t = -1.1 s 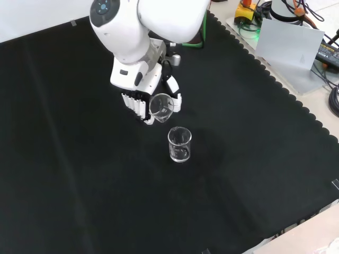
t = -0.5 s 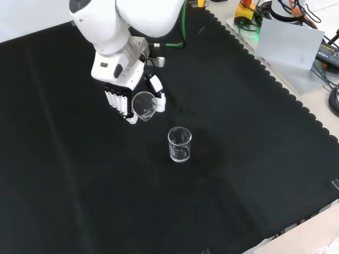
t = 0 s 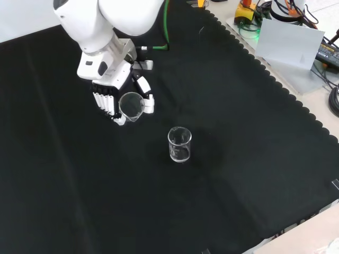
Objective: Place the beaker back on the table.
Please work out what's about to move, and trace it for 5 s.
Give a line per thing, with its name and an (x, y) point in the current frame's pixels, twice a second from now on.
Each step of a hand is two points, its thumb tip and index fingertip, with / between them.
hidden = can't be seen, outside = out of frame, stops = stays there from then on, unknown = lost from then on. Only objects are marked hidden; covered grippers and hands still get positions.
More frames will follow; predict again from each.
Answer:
clear glass beaker: (131, 107) (124, 107) (129, 112) (132, 117) (133, 122) (134, 125) (133, 124) (133, 125) (133, 126) (130, 129) (129, 130)
white five-fingered robot hand: (148, 111)/(123, 123) (140, 110)/(115, 121) (145, 114)/(120, 125) (148, 119)/(124, 128) (148, 124)/(124, 132) (149, 128)/(125, 136) (148, 128)/(124, 135) (148, 128)/(124, 135) (148, 127)/(123, 135) (144, 126)/(117, 134) (145, 122)/(113, 130)

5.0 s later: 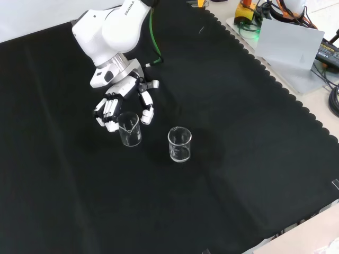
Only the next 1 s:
white five-fingered robot hand: (145, 122)/(113, 130) (145, 112)/(112, 117) (152, 99)/(119, 101)

